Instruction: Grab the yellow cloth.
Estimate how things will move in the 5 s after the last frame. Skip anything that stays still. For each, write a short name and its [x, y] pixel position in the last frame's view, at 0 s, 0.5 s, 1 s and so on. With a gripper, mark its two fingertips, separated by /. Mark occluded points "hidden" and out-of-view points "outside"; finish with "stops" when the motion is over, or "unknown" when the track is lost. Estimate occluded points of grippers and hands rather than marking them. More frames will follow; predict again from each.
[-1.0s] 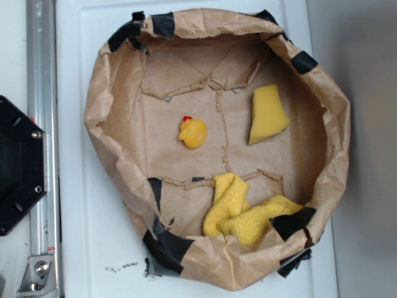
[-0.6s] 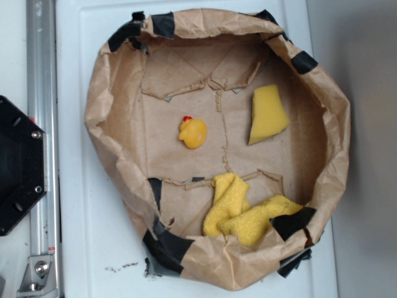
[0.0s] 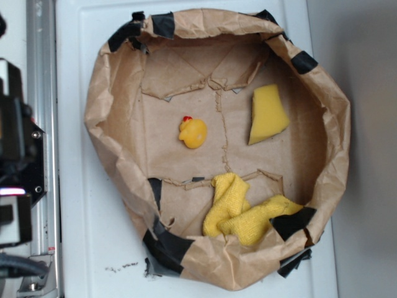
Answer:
yellow cloth: [246, 212] [246, 212] [246, 212] [246, 212] [246, 212] [246, 212] [246, 212] [246, 218] [246, 220] [252, 189] [238, 128]
yellow sponge: [267, 115] [267, 115] [267, 115] [267, 115] [267, 115] [267, 115] [267, 115] [267, 115] [267, 115] [265, 112] [256, 102]
black robot gripper: [16, 84]/[22, 210] [32, 84]/[35, 207] [120, 88]/[106, 194] [207, 91]/[177, 180] [230, 76]/[199, 163] [242, 68]/[215, 156] [258, 146]/[210, 230] [260, 182]/[213, 243] [253, 191]/[220, 241] [226, 176]/[215, 196] [200, 116]/[196, 136]

